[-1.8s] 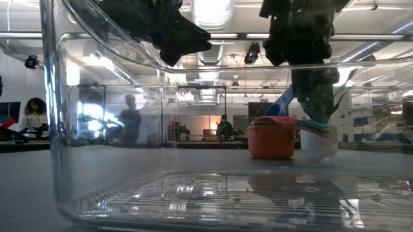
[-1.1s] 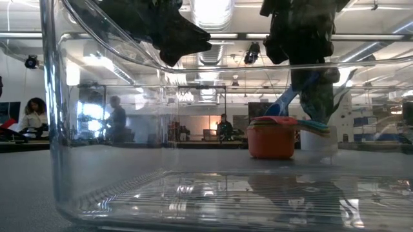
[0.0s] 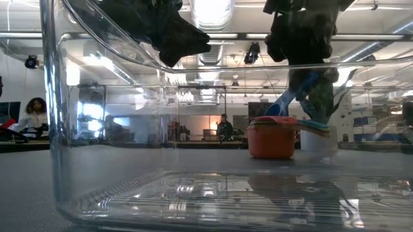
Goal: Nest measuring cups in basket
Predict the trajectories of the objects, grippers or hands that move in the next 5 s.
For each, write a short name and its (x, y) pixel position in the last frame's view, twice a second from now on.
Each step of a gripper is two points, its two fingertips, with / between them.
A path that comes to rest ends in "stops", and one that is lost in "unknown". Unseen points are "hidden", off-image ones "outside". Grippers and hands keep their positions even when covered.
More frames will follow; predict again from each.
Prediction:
blue measuring cup: (284, 103) (276, 99) (272, 99) (275, 106) (280, 112) (282, 117) (279, 120) stops
robot's right gripper: (293, 93)/(298, 99) (293, 90)/(293, 90) (277, 73)/(277, 73) (297, 91)/(297, 91) (301, 101)/(304, 108) (302, 84)/(309, 99) (301, 79)/(310, 93) (300, 103)/(309, 112) (274, 76)/(278, 87) (280, 126)/(280, 127) (298, 112)/(298, 113)

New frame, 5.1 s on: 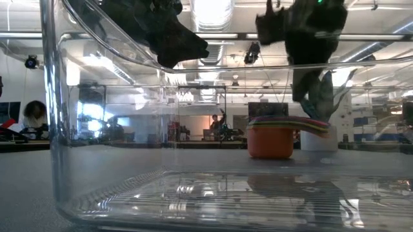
robot's right gripper: (297, 103)/(297, 103) (294, 82)/(297, 82) (312, 110)/(316, 107) (310, 113)/(313, 110) (310, 114)/(314, 112) (316, 113)/(318, 113) (303, 113)/(308, 110) (312, 126)/(315, 123) (301, 103)/(305, 106) (296, 103)/(303, 107) (294, 111)/(307, 115)

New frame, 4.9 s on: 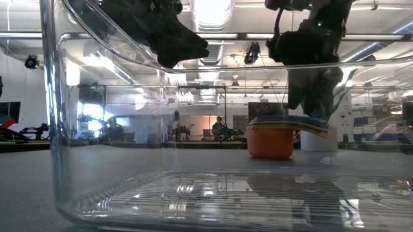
robot's right gripper: (293, 107)/(306, 112) (294, 118)/(307, 122) (298, 127)/(310, 130) (300, 137)/(311, 139) (300, 136)/(308, 138) (302, 137)/(306, 137) stops

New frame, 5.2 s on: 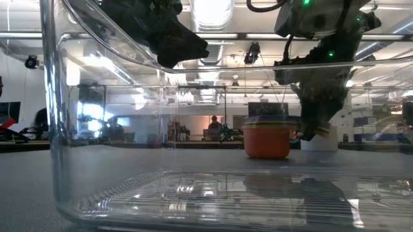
blue measuring cup: (276, 120) (276, 120) (276, 120) (276, 120) (276, 120) (274, 120) (271, 119) (272, 119) (271, 97) (273, 90) (269, 65)
red measuring cup: (276, 123) (276, 123) (276, 123) (276, 123) (275, 123) (273, 123) (271, 122) (272, 122) (270, 100) (272, 93) (268, 68)
teal measuring cup: (275, 126) (275, 126) (275, 126) (275, 126) (274, 126) (273, 126) (270, 125) (271, 125) (269, 102) (271, 95) (267, 71)
yellow measuring cup: (274, 128) (274, 128) (274, 128) (274, 128) (274, 128) (272, 128) (269, 128) (270, 128) (269, 105) (271, 98) (266, 75)
purple measuring cup: (274, 131) (274, 131) (274, 131) (274, 131) (273, 131) (272, 131) (269, 131) (270, 131) (268, 108) (270, 101) (266, 78)
green measuring cup: (272, 135) (272, 135) (272, 135) (272, 135) (272, 135) (270, 135) (267, 134) (268, 134) (267, 111) (269, 105) (264, 81)
orange measuring cup: (270, 142) (270, 142) (270, 142) (270, 142) (269, 142) (268, 142) (264, 141) (265, 141) (264, 118) (266, 111) (262, 88)
robot's left gripper: (208, 54)/(206, 47) (208, 54)/(206, 47) (208, 54)/(207, 48) (206, 59)/(206, 53) (205, 62)/(204, 55) (205, 62)/(204, 56) (205, 62)/(204, 56) (205, 62)/(204, 56) (205, 60)/(204, 54) (200, 48)/(199, 41) (179, 30)/(176, 22)
robot's right gripper: (304, 137)/(307, 138) (303, 137)/(307, 138) (304, 137)/(309, 138) (305, 125)/(309, 126) (305, 143)/(309, 139) (297, 151)/(299, 146) (302, 148)/(303, 145) (305, 148)/(305, 145) (298, 125)/(299, 124) (303, 120)/(304, 120) (301, 102)/(301, 104)

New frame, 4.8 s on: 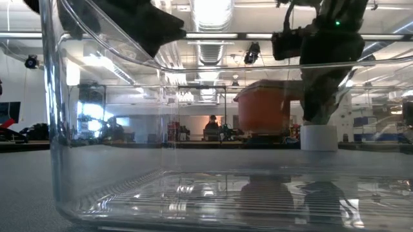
blue measuring cup: (274, 88) (260, 32) (267, 19) (275, 7) (280, 17) (284, 41) (288, 66) (289, 71) stops
red measuring cup: (274, 90) (259, 35) (266, 23) (272, 11) (277, 22) (282, 48) (286, 74) (286, 79) stops
teal measuring cup: (273, 93) (259, 38) hidden hidden hidden hidden (284, 87) stops
yellow measuring cup: (272, 97) (257, 41) hidden hidden hidden hidden (281, 95) stops
purple measuring cup: (272, 100) (257, 44) hidden hidden hidden hidden (279, 104) stops
green measuring cup: (270, 103) (256, 48) hidden hidden hidden hidden (276, 113) stops
orange measuring cup: (268, 110) (253, 55) (256, 49) (258, 44) (261, 61) (265, 93) (268, 126) (268, 132) stops
robot's left gripper: (187, 35)/(185, 28) (178, 32)/(175, 24) (178, 34)/(176, 26) (179, 23)/(175, 14) (178, 25)/(175, 16) (178, 26)/(175, 17) (180, 31)/(177, 22) (181, 22)/(178, 13) (173, 10)/(169, 1) (143, 6)/(140, 0) (123, 20)/(123, 20)
robot's right gripper: (308, 118)/(308, 118) (297, 70)/(297, 75) (316, 15)/(312, 30) (339, 35)/(327, 52) (369, 100)/(352, 108) (381, 113)/(352, 122) (405, 30)/(349, 78) outside outside outside/(311, 2) (330, 21)/(330, 22)

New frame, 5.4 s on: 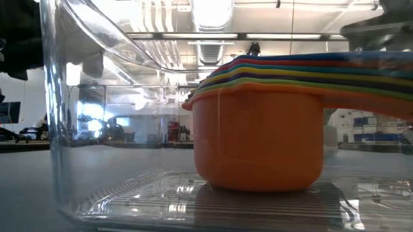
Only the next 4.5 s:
robot's left gripper: (119, 40)/(119, 40) (120, 64)/(120, 64) (119, 93)/(119, 93) (122, 105)/(122, 105) (126, 101)/(126, 101) (135, 91)/(135, 91) (152, 69)/(152, 69) (188, 21)/(188, 21) outside outside
robot's right gripper: (342, 32)/(342, 32) (346, 54)/(346, 54) (346, 77)/(346, 77) (347, 87)/(347, 87) (353, 54)/(353, 54) (352, 52)/(352, 52) (352, 54)/(352, 54) stops

